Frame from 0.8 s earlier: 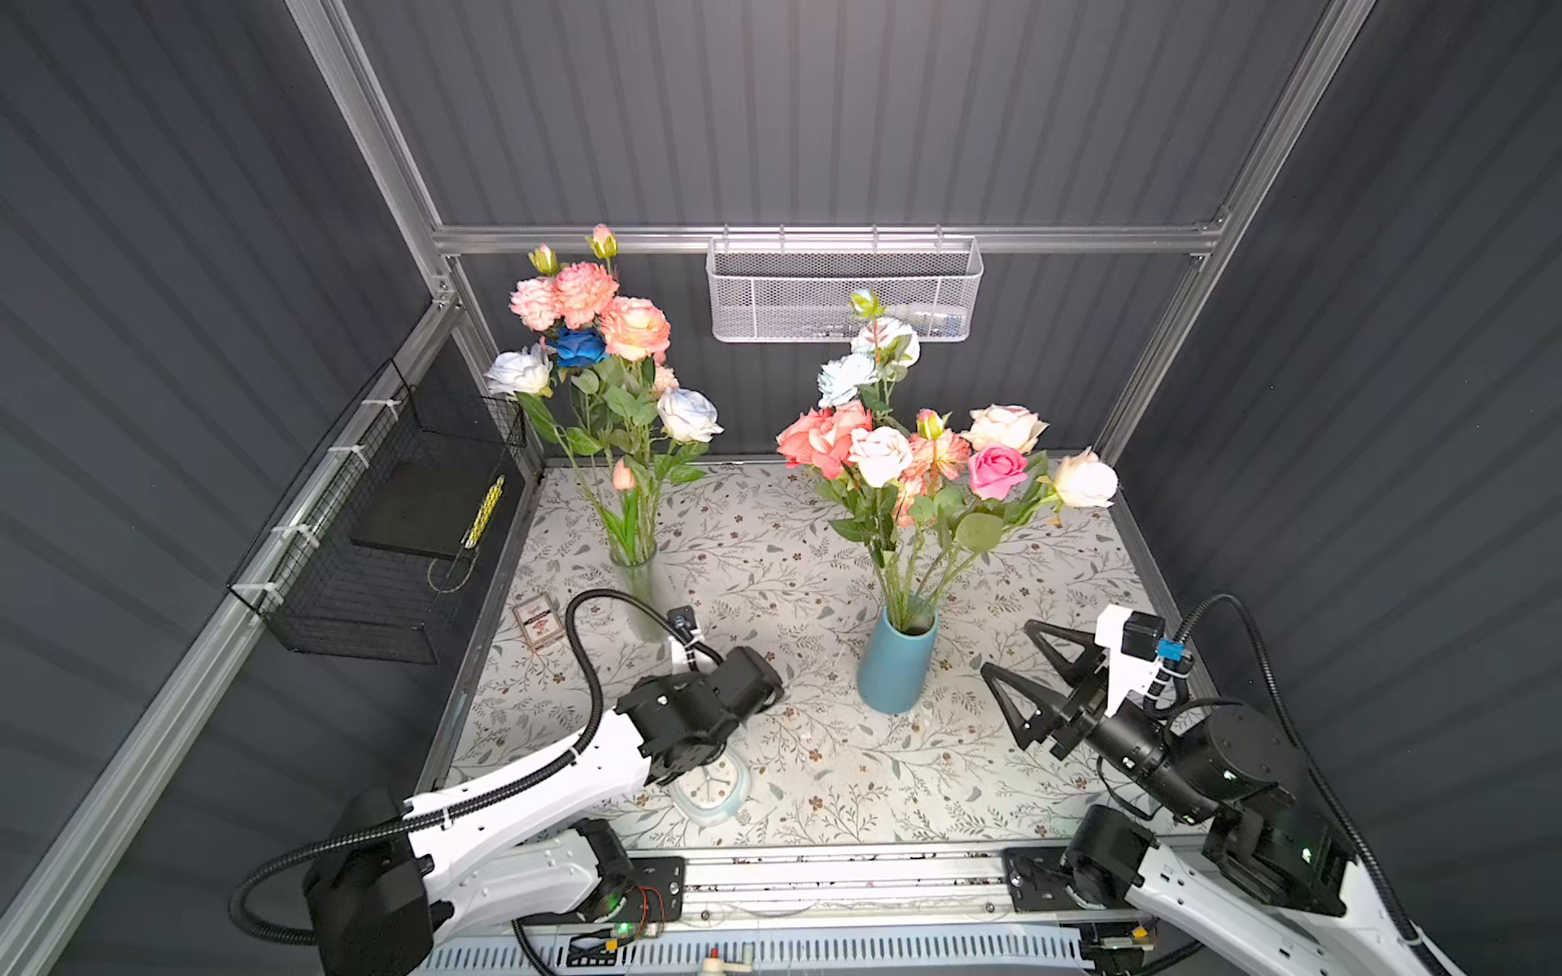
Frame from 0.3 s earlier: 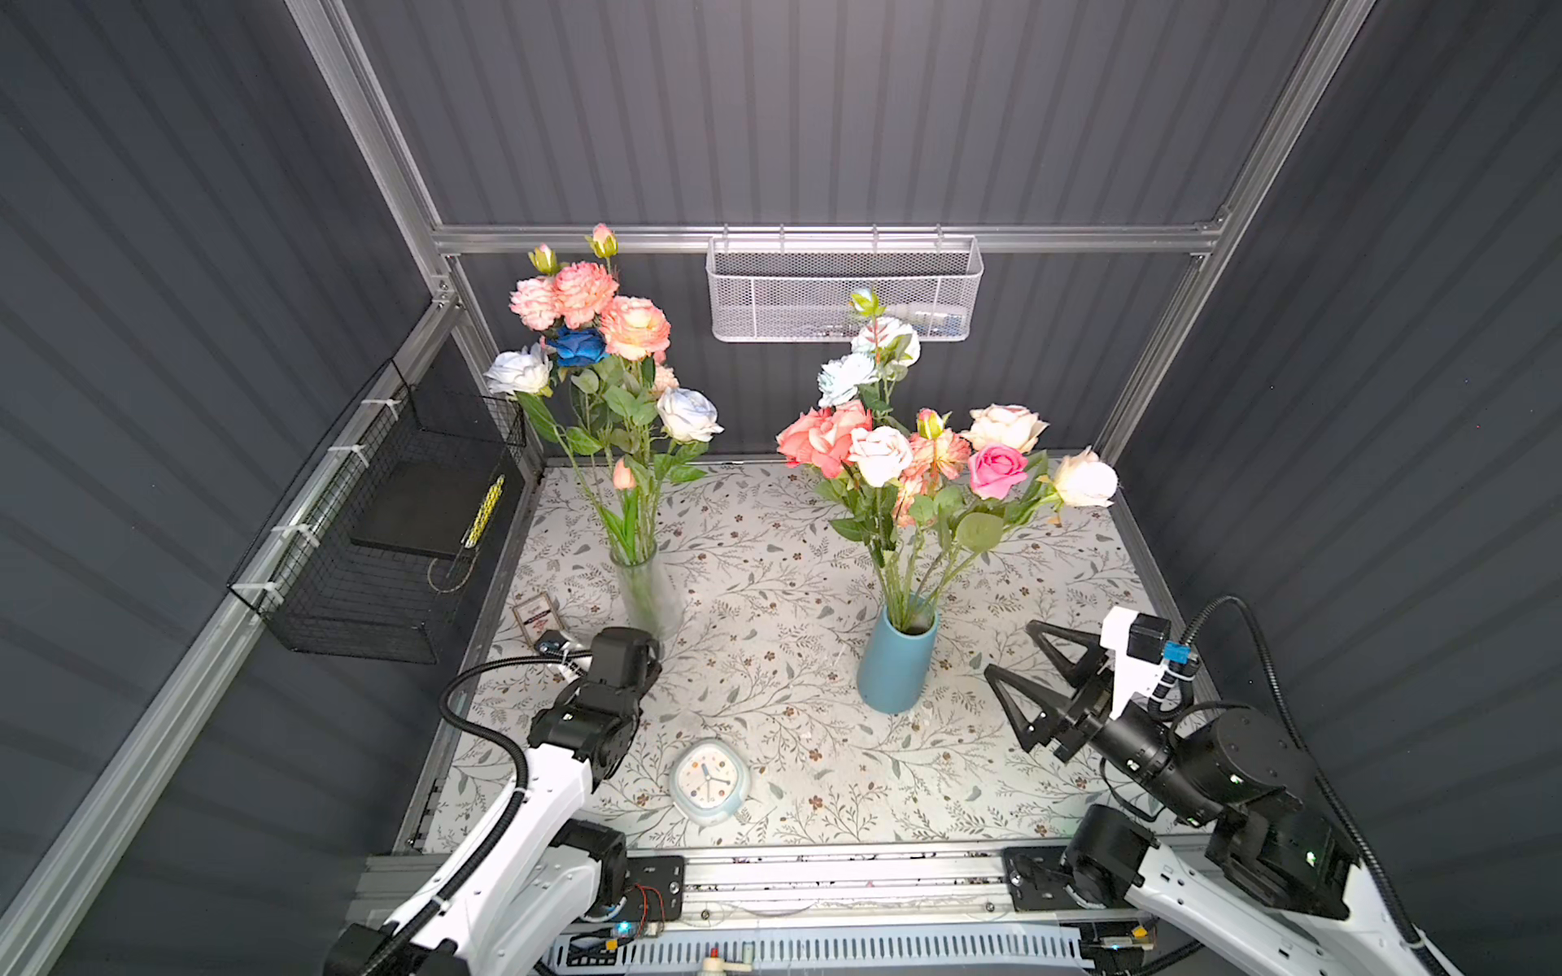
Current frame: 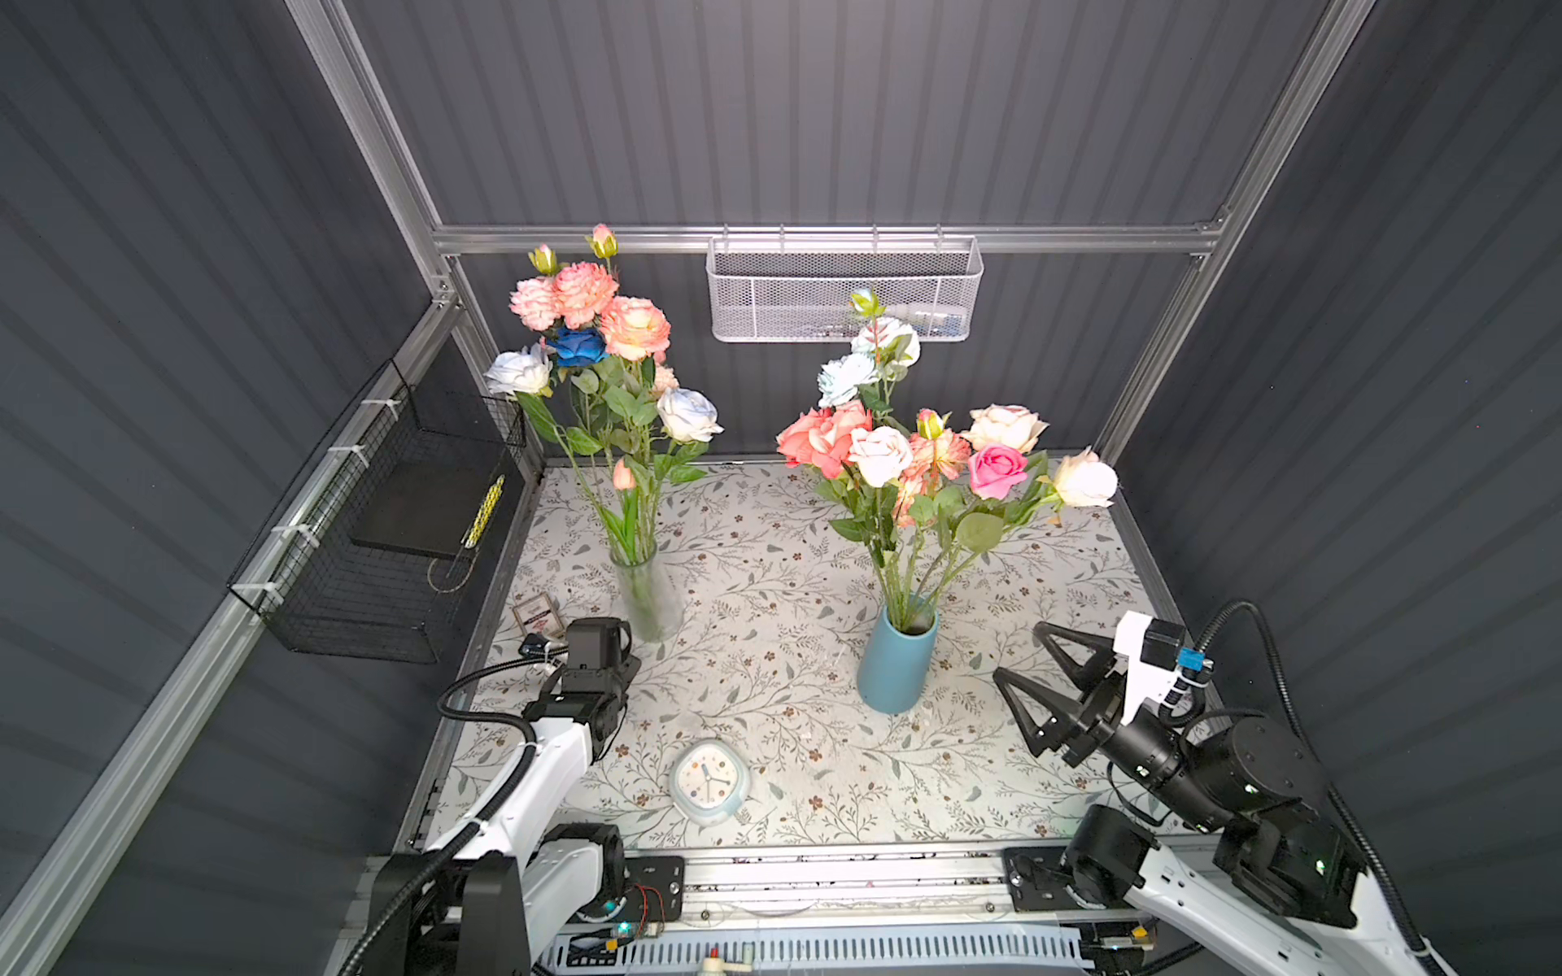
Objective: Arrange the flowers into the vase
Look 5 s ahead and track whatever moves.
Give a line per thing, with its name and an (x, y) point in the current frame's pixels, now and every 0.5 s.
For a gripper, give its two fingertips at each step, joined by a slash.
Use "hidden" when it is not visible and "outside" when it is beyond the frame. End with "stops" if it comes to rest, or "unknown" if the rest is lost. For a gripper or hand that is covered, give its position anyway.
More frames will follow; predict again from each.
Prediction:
clear glass vase: (644, 590) (644, 590) (647, 589) (658, 584) (683, 573) (683, 573) (683, 573) (710, 567) (737, 561) (769, 564) (769, 564)
pink, white and blue bouquet: (605, 395) (605, 395) (606, 395) (608, 391) (583, 400) (583, 400) (583, 400) (602, 404) (623, 408) (671, 415) (671, 415)
robot's left gripper: (602, 677)/(614, 657) (600, 654)/(601, 653) (614, 613)/(614, 612) (633, 600)/(634, 599) (662, 587)/(662, 587) (660, 584)/(661, 584) (656, 571)/(657, 571) (683, 560)/(684, 560) (724, 558)/(724, 557) (758, 558)/(758, 558) (724, 581)/(741, 564)

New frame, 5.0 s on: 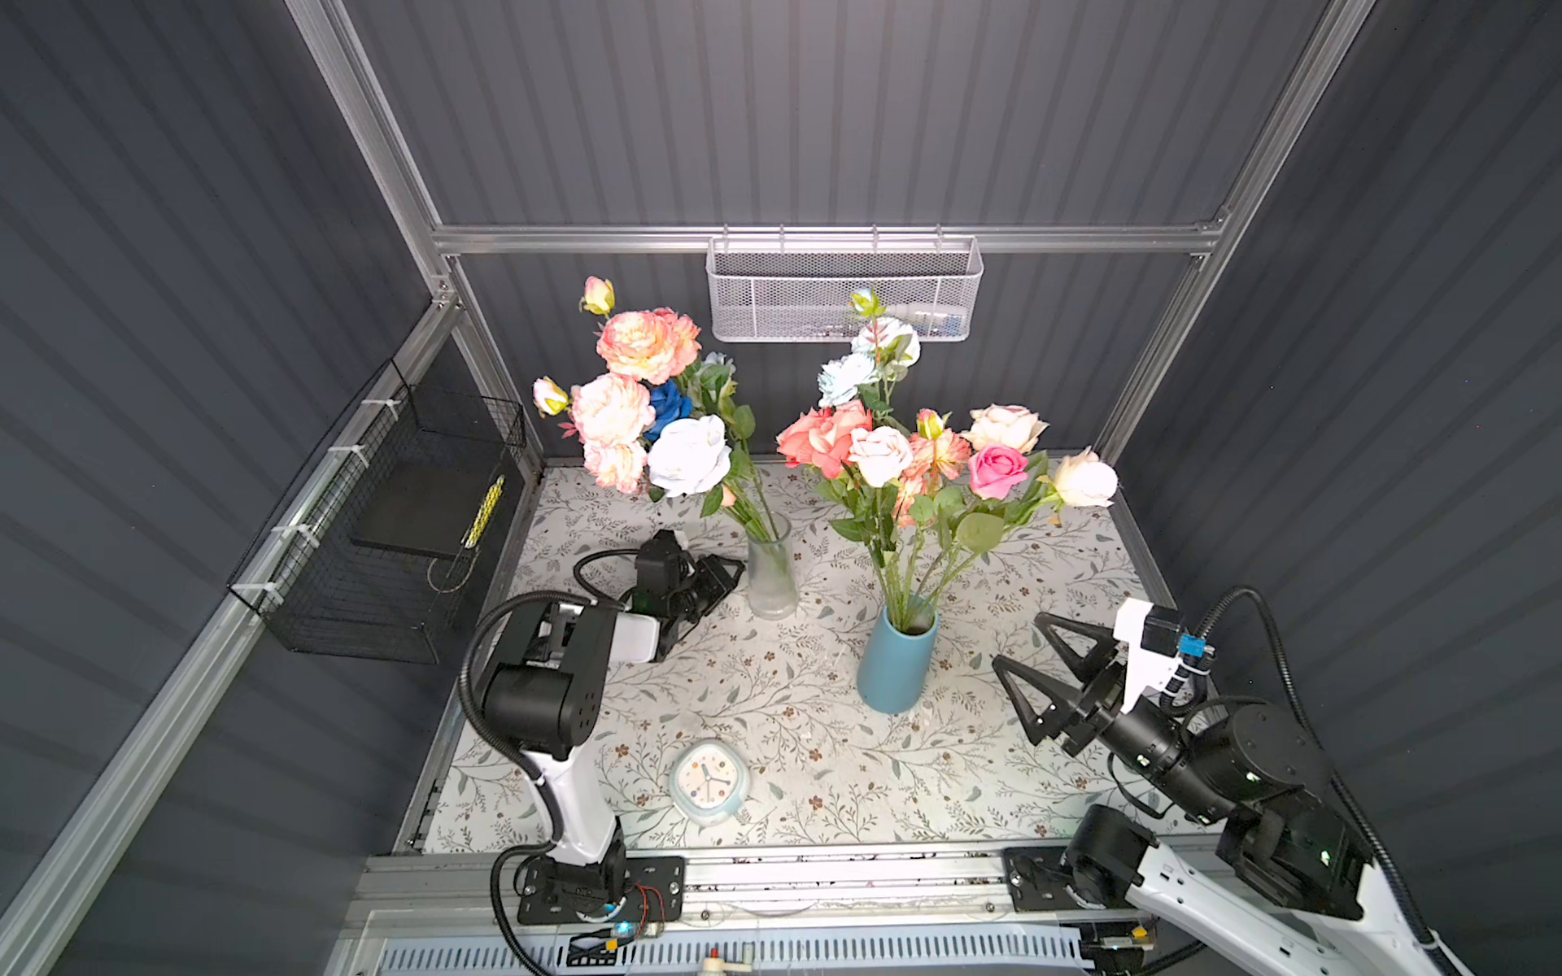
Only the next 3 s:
robot's left gripper: (728, 579)/(743, 564) (652, 621)/(696, 589) (571, 628)/(631, 600) (590, 613)/(649, 602) (587, 599)/(645, 587) stops
robot's right gripper: (995, 657)/(1034, 616) (1017, 660)/(1055, 619) (1015, 661)/(1054, 621) (1041, 649)/(1087, 624) (1022, 637)/(1094, 641) (1042, 591)/(1113, 605) (1019, 589)/(1080, 596)

